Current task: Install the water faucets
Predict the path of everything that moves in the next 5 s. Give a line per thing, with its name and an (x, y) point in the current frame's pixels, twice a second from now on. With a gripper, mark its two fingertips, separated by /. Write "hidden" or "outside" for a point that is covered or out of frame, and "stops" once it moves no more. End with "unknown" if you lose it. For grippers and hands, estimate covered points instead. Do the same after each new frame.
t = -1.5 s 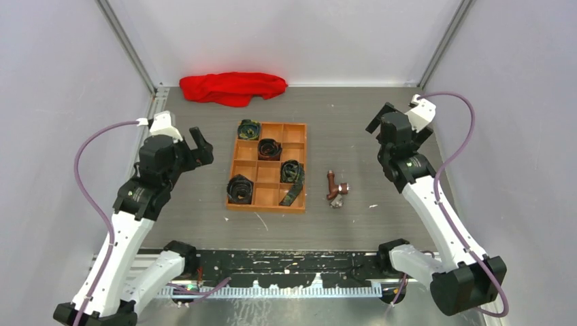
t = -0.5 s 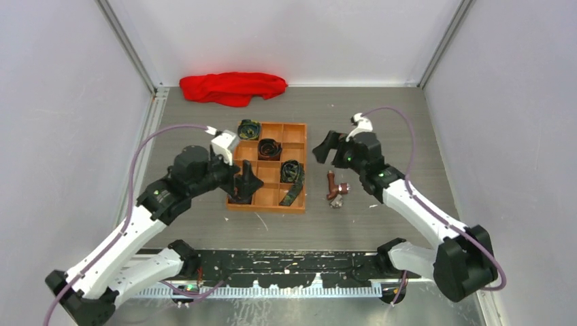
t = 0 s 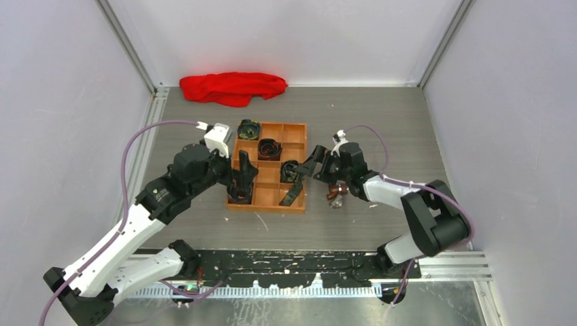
orange wooden compartment tray: (268, 167) (245, 164) (221, 162) stops
small silver pipe fitting: (336, 202) (336, 202) (336, 202) (336, 202) (336, 202) (335, 202) (335, 202) (332, 201) (326, 193) (304, 180) (299, 181)
robot's left gripper: (232, 161)/(257, 169) (226, 159)/(252, 166) (220, 158)/(246, 164) (245, 168)/(270, 176) (273, 181)/(297, 190) (270, 180)/(295, 187) (262, 178)/(288, 182) (261, 178)/(286, 183) (247, 170)/(270, 167) (272, 181)/(289, 174) (285, 183)/(298, 174)
robot's right gripper: (297, 170)/(313, 176) (272, 167)/(286, 173) (252, 164)/(268, 165) (329, 159)/(355, 166) (345, 182)/(360, 190) (333, 177)/(348, 190) (329, 198)/(347, 208) (330, 197)/(340, 203) (326, 189)/(334, 191) (300, 181)/(306, 178) (294, 186)/(299, 180)

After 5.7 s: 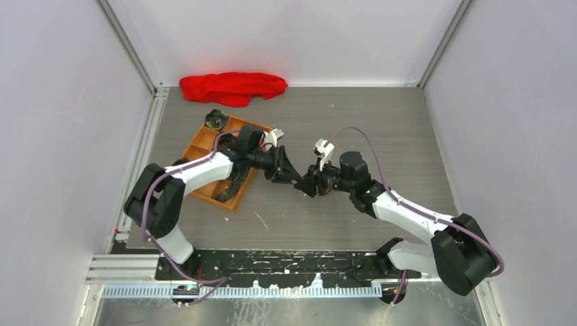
brown faucet with chrome-capped knob: (330, 183) (330, 183) (330, 183) (330, 183) (330, 183) (330, 183) hidden hidden (314, 167) (301, 170) (298, 172)
robot's left gripper: (298, 182)/(301, 180) (287, 173)/(290, 173) (295, 172)/(300, 173) (294, 169)/(298, 169) (286, 170)/(304, 174) (278, 148)/(301, 151) (249, 141)/(273, 139) (246, 140)/(270, 140) (267, 146)/(285, 145) (278, 157)/(290, 153) (280, 165)/(290, 161)
robot's right gripper: (294, 186)/(300, 179) (316, 170)/(339, 167) (347, 169)/(368, 182) (345, 174)/(364, 188) (340, 174)/(359, 188) (322, 185)/(340, 196) (321, 184)/(329, 188) (331, 177)/(334, 178) (317, 175)/(321, 174) (306, 180)/(309, 178) (303, 181)/(306, 179)

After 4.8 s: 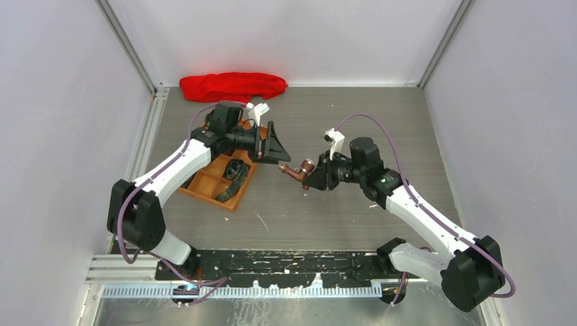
brown faucet with chrome-capped knob: (298, 172) (297, 171) (297, 169) (300, 162) (301, 156) (302, 153) (302, 154) (302, 155) (301, 155) (300, 156) (314, 152)
robot's left gripper: (279, 162)/(290, 158) (283, 170)/(289, 166) (286, 166)/(288, 165) (289, 161)/(290, 159) (290, 155)/(292, 152) (291, 153)/(292, 151) (291, 154)/(292, 151) (290, 156)/(292, 153) (290, 156)/(292, 154) (290, 158)/(291, 156) (288, 160)/(291, 156)
robot's right gripper: (304, 182)/(306, 180) (302, 181)/(304, 179) (302, 179)/(305, 176) (304, 170)/(312, 167) (300, 163)/(302, 164) (298, 161)/(298, 163) stops

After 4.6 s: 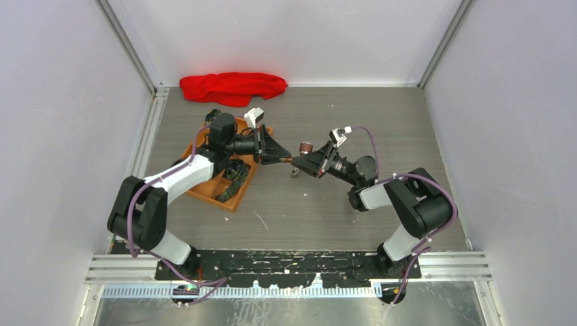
brown faucet with chrome-capped knob: (300, 156) (318, 150) (337, 152) (353, 155) (359, 154) (357, 154) (340, 157) (309, 167) (288, 177) (294, 180) (296, 185)
small silver pipe fitting: (295, 173) (295, 173) (295, 173) (295, 173) (295, 173) (295, 174) (290, 154) (280, 137) (271, 142) (269, 153) (271, 161)
robot's left gripper: (290, 158)/(291, 156) (285, 159)/(291, 153) (279, 169)/(295, 169) (280, 173)/(300, 178) (286, 169)/(299, 177) (294, 174)/(298, 177) (299, 161)/(303, 161) (281, 137)/(283, 133) (269, 147)/(270, 144) (267, 157)/(268, 154) (273, 171)/(274, 167)
robot's right gripper: (292, 159)/(291, 162) (304, 158)/(304, 160) (328, 157)/(333, 158) (348, 158)/(355, 159) (351, 159)/(358, 161) (350, 160)/(357, 162) (336, 161)/(342, 160) (298, 171)/(303, 164) (289, 166)/(294, 159) (293, 174)/(298, 167) (295, 184)/(298, 177)

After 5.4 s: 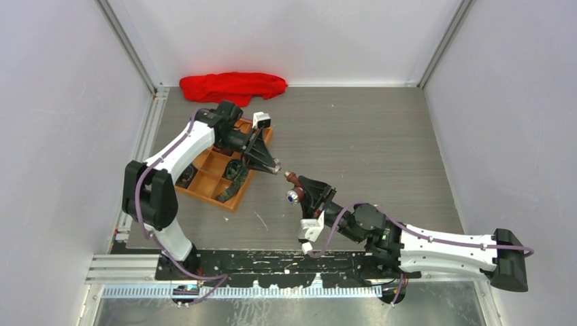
robot's right gripper: (294, 184)/(297, 177) (294, 183)/(297, 177) (290, 187)/(291, 182) (290, 188)/(291, 184) (291, 187)/(292, 183) (290, 188)/(291, 183) (287, 188)/(288, 184) (287, 189)/(288, 185) stops

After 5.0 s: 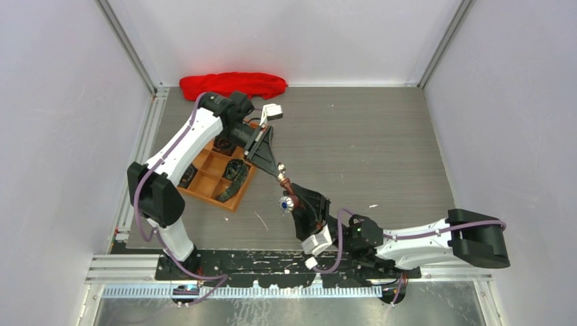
brown faucet with chrome-capped knob: (288, 196) (288, 192) (297, 186) (316, 172) (337, 156) (337, 154) (330, 169) (306, 184) (304, 183) (297, 182) (290, 181)
small silver pipe fitting: (280, 169) (279, 166) (277, 162) (282, 155) (290, 147) (292, 155) (284, 168) (274, 144) (273, 125) (271, 137) (265, 149)
robot's left gripper: (280, 176)/(280, 175) (280, 172)/(280, 171) (278, 166)/(278, 165) (279, 163)/(279, 161) (291, 149)/(292, 146) (293, 156)/(297, 155) (283, 167)/(288, 167) (273, 143)/(277, 141) (273, 125)/(274, 122) (272, 139)/(272, 135) (264, 151)/(263, 148)
robot's right gripper: (283, 191)/(290, 185) (279, 189)/(286, 182) (284, 184)/(292, 176) (310, 170)/(319, 166) (331, 159)/(340, 157) (331, 158)/(339, 156) (324, 169)/(331, 165) (299, 182)/(304, 174) (295, 179)/(301, 170) (288, 178)/(294, 169) (282, 177)/(287, 169)

